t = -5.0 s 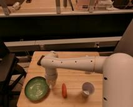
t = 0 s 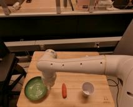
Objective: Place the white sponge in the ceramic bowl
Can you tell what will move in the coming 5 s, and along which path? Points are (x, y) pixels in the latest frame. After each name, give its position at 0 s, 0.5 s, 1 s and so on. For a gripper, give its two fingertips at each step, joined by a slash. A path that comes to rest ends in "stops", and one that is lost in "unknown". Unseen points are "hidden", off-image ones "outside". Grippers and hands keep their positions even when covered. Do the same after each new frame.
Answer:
robot's right gripper: (51, 86)/(50, 86) (50, 87)/(49, 87) (49, 89)/(48, 89) (50, 89)/(49, 89) stops

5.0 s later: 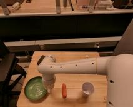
robot's right gripper: (51, 89)/(50, 89) (51, 89)/(50, 89) (51, 89)/(50, 89) (51, 89)/(50, 89) (51, 89)/(49, 89) (52, 89)/(48, 89) (52, 89)/(48, 89) (52, 89)/(48, 89) (52, 89)/(47, 89) stops

